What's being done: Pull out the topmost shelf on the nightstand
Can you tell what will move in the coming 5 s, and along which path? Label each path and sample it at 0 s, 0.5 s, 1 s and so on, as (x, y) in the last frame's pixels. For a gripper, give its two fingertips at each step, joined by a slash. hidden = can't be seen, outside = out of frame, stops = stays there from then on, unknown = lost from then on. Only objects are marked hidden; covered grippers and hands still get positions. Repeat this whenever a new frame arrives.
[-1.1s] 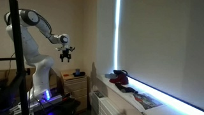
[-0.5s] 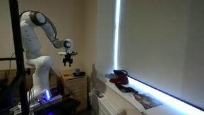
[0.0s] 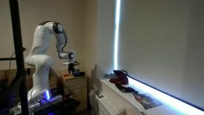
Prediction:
gripper: (73, 75)/(70, 74) (73, 76)/(71, 74) (72, 79)/(71, 76) (72, 79)/(71, 75) (70, 82)/(69, 78) (70, 83)/(69, 79) (71, 83)/(70, 79) stops

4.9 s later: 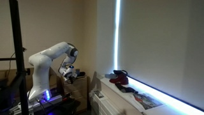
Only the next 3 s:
wooden pull-out shelf: (75, 78) (75, 78) (75, 78) (76, 79) (76, 80) (78, 82) (79, 84)
gripper: (72, 84)/(70, 80) (73, 84)/(72, 80) (74, 84)/(72, 80) (75, 84)/(73, 80) (75, 85)/(74, 81) (78, 87)/(77, 84) (80, 91)/(80, 87)

